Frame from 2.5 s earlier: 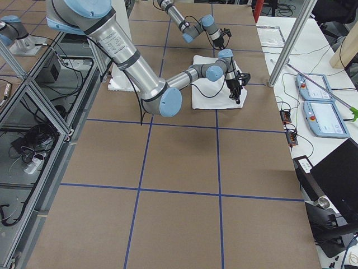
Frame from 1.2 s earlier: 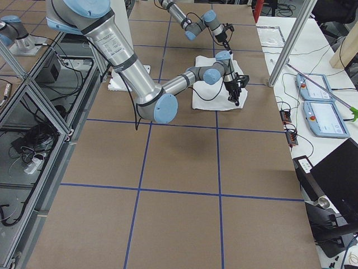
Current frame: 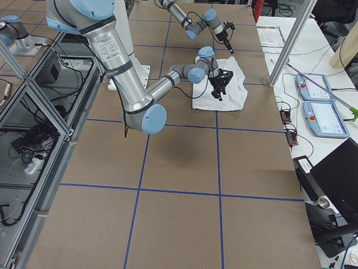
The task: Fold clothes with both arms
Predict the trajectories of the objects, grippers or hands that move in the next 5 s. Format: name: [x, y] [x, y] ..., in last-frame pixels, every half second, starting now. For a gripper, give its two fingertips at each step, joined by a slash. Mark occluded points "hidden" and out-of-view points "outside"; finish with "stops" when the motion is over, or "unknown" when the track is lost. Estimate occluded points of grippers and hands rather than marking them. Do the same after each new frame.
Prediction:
white shirt: [219, 84] [219, 84] [219, 84] [219, 84] [219, 84] [219, 84] [216, 85] [213, 85] [204, 87] [192, 90] [180, 93]
robot's left gripper: [232, 52]/[233, 54] [232, 51]/[233, 54] [231, 51]/[233, 54] [232, 51]/[233, 54] [232, 51]/[233, 54] [232, 51]/[233, 53] [232, 51]/[233, 53] [232, 51]/[233, 53] [231, 51]/[232, 53] [227, 48]/[229, 51] [217, 49]/[219, 51]
robot's right gripper: [222, 95]/[219, 100] [207, 92]/[199, 100] [204, 100]/[195, 107] [202, 100]/[195, 108] [201, 102]/[193, 108] [199, 103]/[193, 108] [195, 105]/[195, 105] [187, 100]/[187, 100] [163, 91]/[163, 91] [139, 88]/[138, 88] [150, 79]/[143, 87]

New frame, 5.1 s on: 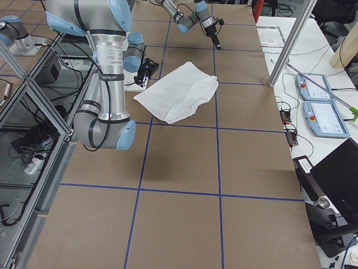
white shirt: [178, 93] [178, 93] [178, 93] [178, 93] [181, 91] [188, 88] [197, 84] [207, 82] stops
robot's left gripper: [214, 50]/[217, 51] [194, 56]/[198, 56] [184, 61]/[188, 62] [181, 63]/[186, 66] [183, 66]/[184, 67] [196, 61]/[196, 61] [221, 59]/[221, 59] [233, 64]/[233, 64] [235, 62]/[237, 63] [229, 52]/[230, 53] [222, 45]/[223, 45]
robot's right gripper: [156, 77]/[148, 86] [184, 73]/[175, 82] [189, 75]/[180, 84] [190, 74]/[181, 84] [190, 74]/[181, 84] [190, 74]/[181, 84] [190, 75]/[181, 84] [190, 74]/[181, 84] [193, 75]/[185, 85] [199, 78]/[195, 87] [210, 79]/[208, 88]

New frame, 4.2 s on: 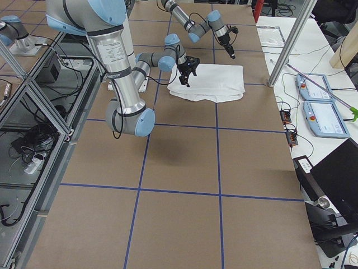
robot's left gripper: [233, 58]/[234, 60] [224, 47]/[225, 47] [222, 44]/[223, 45] stops
robot's right gripper: [195, 77]/[189, 87] [205, 78]/[202, 87] [214, 80]/[214, 87] [219, 82]/[220, 88] [222, 89]/[223, 95] [219, 101]/[221, 108] [217, 90]/[218, 98] [202, 80]/[197, 90] [186, 80]/[177, 88] [175, 82]/[165, 90] [173, 86]/[163, 93]

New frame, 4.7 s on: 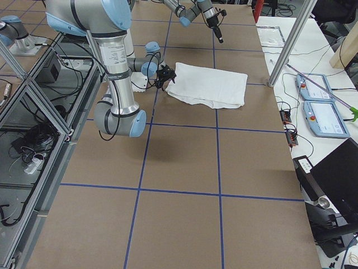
robot's left gripper: [221, 43]/[222, 43] [221, 43]/[222, 43] [221, 42]/[222, 43] [221, 42]/[221, 43] [220, 41]/[221, 42] [220, 41]/[220, 41] [219, 41]/[220, 41] [211, 46]/[213, 46] [189, 59]/[191, 60] [176, 63]/[178, 65] [172, 66]/[173, 68]
robot's right gripper: [174, 84]/[163, 91] [173, 87]/[164, 93] [174, 88]/[168, 92] [174, 88]/[169, 92] [173, 89]/[170, 91] [173, 88]/[173, 88] [172, 89]/[171, 89] stops

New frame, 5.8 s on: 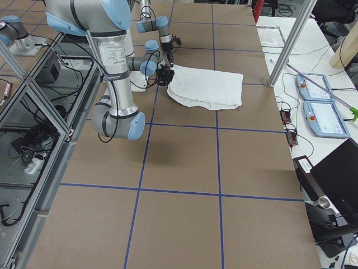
white shirt: [204, 87] [201, 87] [198, 86] [192, 84] [193, 83] [198, 83] [202, 82] [205, 86] stops
robot's left gripper: [172, 67]/[172, 68] [172, 65]/[172, 65] [163, 60]/[163, 60] [157, 51]/[158, 51] [171, 52]/[171, 52] [192, 52]/[192, 52] [206, 56]/[206, 56] [219, 58]/[222, 59] [224, 50]/[227, 53] [223, 37]/[223, 41] [224, 14]/[220, 19]
robot's right gripper: [169, 88]/[169, 88] [169, 87]/[169, 87] [165, 82]/[165, 82] [162, 77]/[161, 78] [177, 71]/[176, 72] [196, 73]/[195, 74] [213, 78]/[212, 79] [232, 85]/[228, 90] [247, 98]/[244, 108] [253, 118]/[252, 132] [248, 149]/[251, 167]

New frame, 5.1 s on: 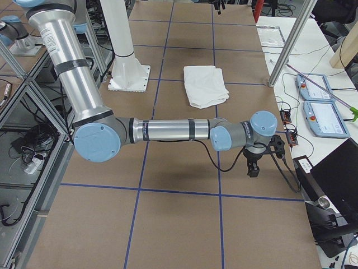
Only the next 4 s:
robot's left gripper: [224, 11]/[220, 16] outside outside outside outside outside outside stops
robot's right gripper: [246, 154]/[250, 172] [242, 163]/[247, 184] [236, 157]/[240, 178] [232, 159]/[236, 179] [225, 162]/[228, 182] [221, 159]/[226, 179] [211, 159]/[215, 178] [209, 159]/[214, 179] [212, 161]/[218, 180]

